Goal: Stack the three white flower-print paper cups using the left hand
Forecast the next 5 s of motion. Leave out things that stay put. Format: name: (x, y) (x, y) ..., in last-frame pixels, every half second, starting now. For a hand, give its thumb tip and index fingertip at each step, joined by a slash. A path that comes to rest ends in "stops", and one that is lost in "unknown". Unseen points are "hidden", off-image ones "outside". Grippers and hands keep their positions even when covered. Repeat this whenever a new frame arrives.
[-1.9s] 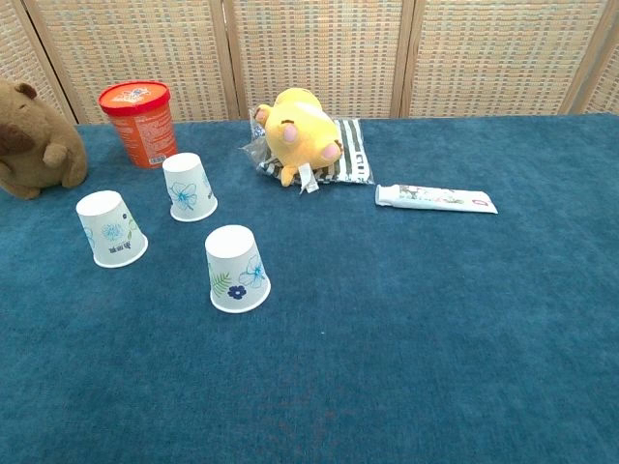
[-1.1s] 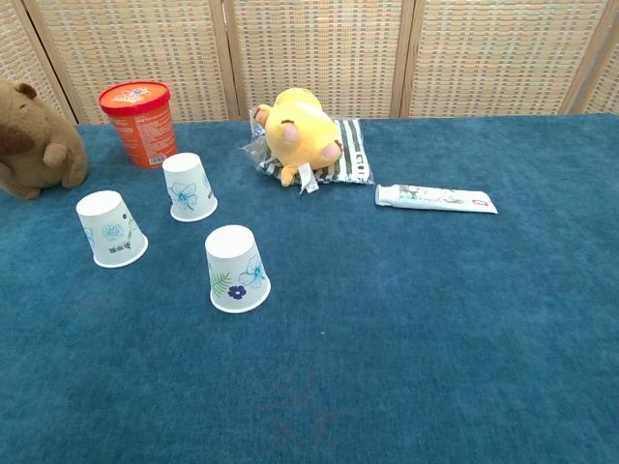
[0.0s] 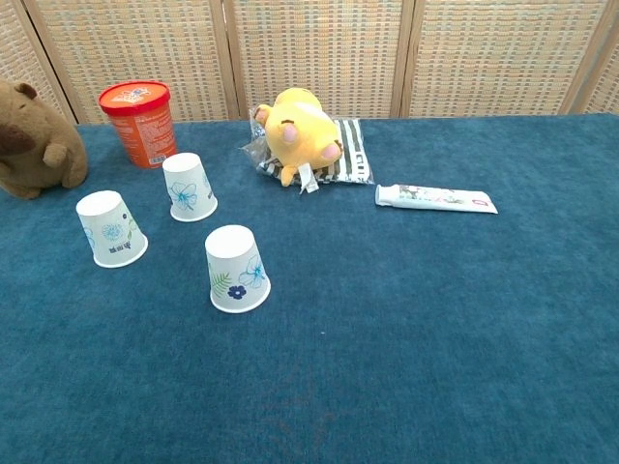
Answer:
white flower-print paper cup: (189, 188) (189, 188) (189, 188) (188, 188) (188, 186) (189, 149) (113, 147) (75, 162) (78, 187) (102, 216) (109, 224)
five-fingered robot hand: outside (44, 163)/(88, 107) (118, 173)/(152, 129) (170, 181)/(193, 149) (170, 182)/(186, 154) (165, 144)/(186, 112) (80, 141)/(110, 103) (41, 158)/(71, 120) (44, 182)/(75, 147) (64, 168)/(115, 102) (136, 184)/(203, 104)

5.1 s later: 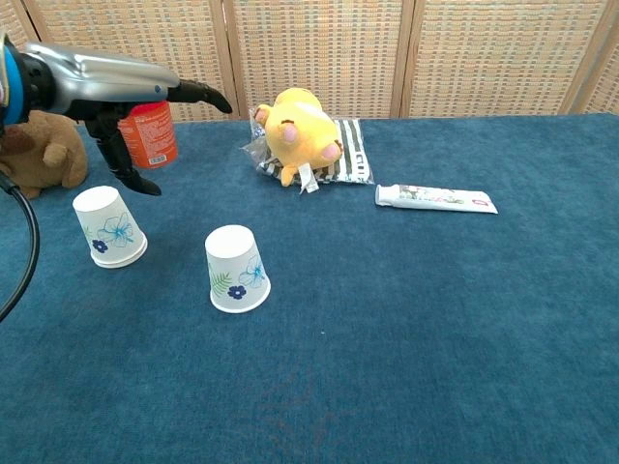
white flower-print paper cup: (237, 269) (237, 269) (237, 269) (238, 270) (199, 186) (103, 151) (93, 171) (79, 169) (98, 206) (105, 218) (105, 219)
five-fingered robot hand: (160, 192)/(230, 111) (197, 240)/(257, 181) (202, 260)/(249, 215) (213, 266)/(246, 229) (173, 182)/(206, 143) (74, 147)/(103, 108) (65, 167)/(94, 130) (49, 165)/(81, 127) (53, 187)/(103, 137) (53, 189)/(110, 108) (27, 168)/(22, 90)

